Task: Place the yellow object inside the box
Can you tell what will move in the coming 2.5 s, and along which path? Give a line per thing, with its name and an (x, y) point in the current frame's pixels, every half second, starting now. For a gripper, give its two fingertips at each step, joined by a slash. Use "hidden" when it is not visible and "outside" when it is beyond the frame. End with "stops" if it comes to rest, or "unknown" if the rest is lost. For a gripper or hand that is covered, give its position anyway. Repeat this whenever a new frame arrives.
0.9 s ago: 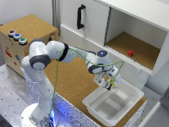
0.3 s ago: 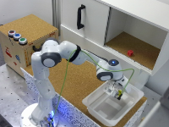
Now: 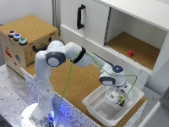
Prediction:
yellow cube: (121, 99) (120, 98) hidden hidden (117, 100) (117, 100)
gripper: (124, 98)/(121, 96) (123, 98)/(120, 96) (121, 97)/(118, 95) (124, 95)/(116, 90) (119, 86)/(110, 81) (104, 76)/(94, 72)

